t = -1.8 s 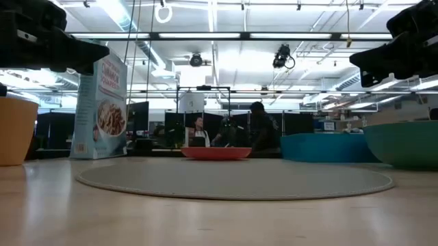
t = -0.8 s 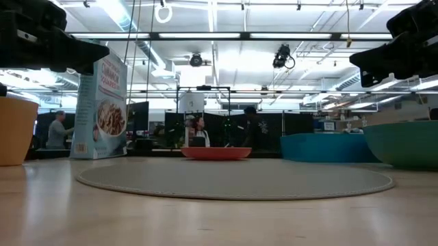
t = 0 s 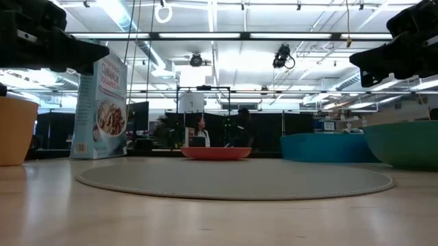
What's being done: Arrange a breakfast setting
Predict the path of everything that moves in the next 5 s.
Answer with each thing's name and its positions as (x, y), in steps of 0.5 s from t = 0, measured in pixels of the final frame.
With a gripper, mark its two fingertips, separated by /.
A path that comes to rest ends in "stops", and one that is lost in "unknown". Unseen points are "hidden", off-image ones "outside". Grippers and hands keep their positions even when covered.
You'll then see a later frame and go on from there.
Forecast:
red plate: (216, 153) (216, 153) (216, 153) (216, 153) (216, 153) (216, 153) (216, 153) (217, 146) (217, 137) (168, 83) (168, 154)
robot's left gripper: (108, 52)/(108, 52) (108, 52)/(108, 52) (107, 27)/(107, 27) (104, 19)/(103, 19) (107, 23)/(106, 23) stops
robot's right gripper: (349, 60)/(348, 61) (349, 60)/(348, 61) (348, 49)/(347, 49) (340, 30)/(339, 31) (307, 52)/(305, 55) (227, 81)/(229, 84) (208, 147)/(212, 144) (213, 154)/(215, 152) (207, 132)/(208, 132) (219, 75)/(217, 75) (235, 151)/(231, 150)

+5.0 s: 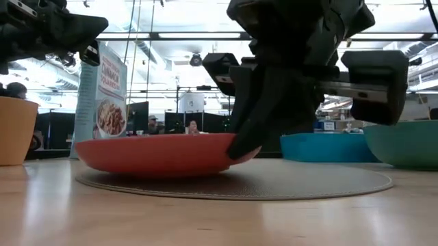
green bowl: (418, 144) (418, 144) (418, 144) (418, 144) (364, 104) (287, 65) (261, 135) (256, 141) stops
robot's right gripper: (235, 151)/(231, 150) (272, 72)/(258, 74) (392, 101)/(395, 101) (396, 138)/(401, 137) (369, 97)/(369, 97) (303, 67)/(302, 67) (284, 130)/(283, 130) (277, 135)/(275, 135) (270, 88)/(260, 88) (306, 40)/(304, 46) (320, 82)/(330, 81)

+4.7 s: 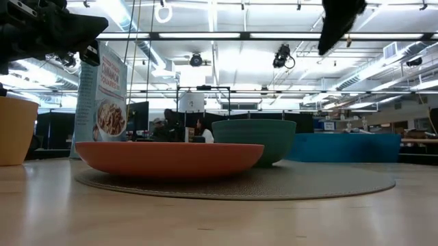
robot's right gripper: (319, 53)/(321, 58) (313, 89)/(326, 89) (333, 83)/(344, 83) outside outside stops

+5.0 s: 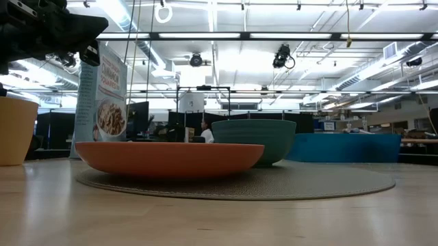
metal spoon: hidden hidden hidden hidden hidden hidden hidden (336, 159) (334, 162) (331, 167) (330, 167)
robot's right gripper: outside outside outside outside outside (342, 38)/(342, 39) (352, 114)/(352, 114) (350, 136)/(350, 136) (342, 147)/(343, 152) (321, 104)/(322, 109) (313, 119)/(322, 126)

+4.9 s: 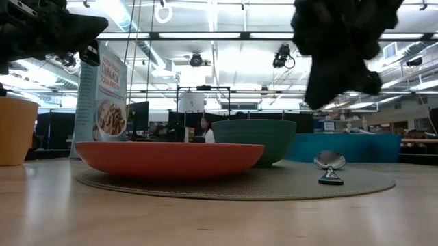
metal spoon: (330, 167) (330, 167) (331, 167) (337, 164) (342, 161) (339, 165) stops
robot's right gripper: (306, 105)/(312, 111) (316, 143)/(333, 151) (321, 164)/(337, 168) (333, 165)/(335, 165) (328, 159)/(330, 159) (321, 159)/(329, 160) (329, 114)/(337, 114) (329, 78)/(342, 77) (340, 118)/(364, 112) (338, 134)/(366, 126) (336, 141)/(364, 136)

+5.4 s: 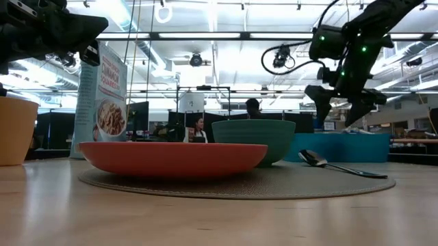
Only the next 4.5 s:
robot's right gripper: (319, 125)/(346, 126) (303, 110)/(326, 109) (314, 127)/(331, 119) (307, 132)/(316, 124) (320, 142)/(325, 132) (326, 140)/(332, 133) (325, 135)/(325, 129) (290, 125)/(303, 117) (294, 120)/(315, 109) (315, 125)/(345, 119)

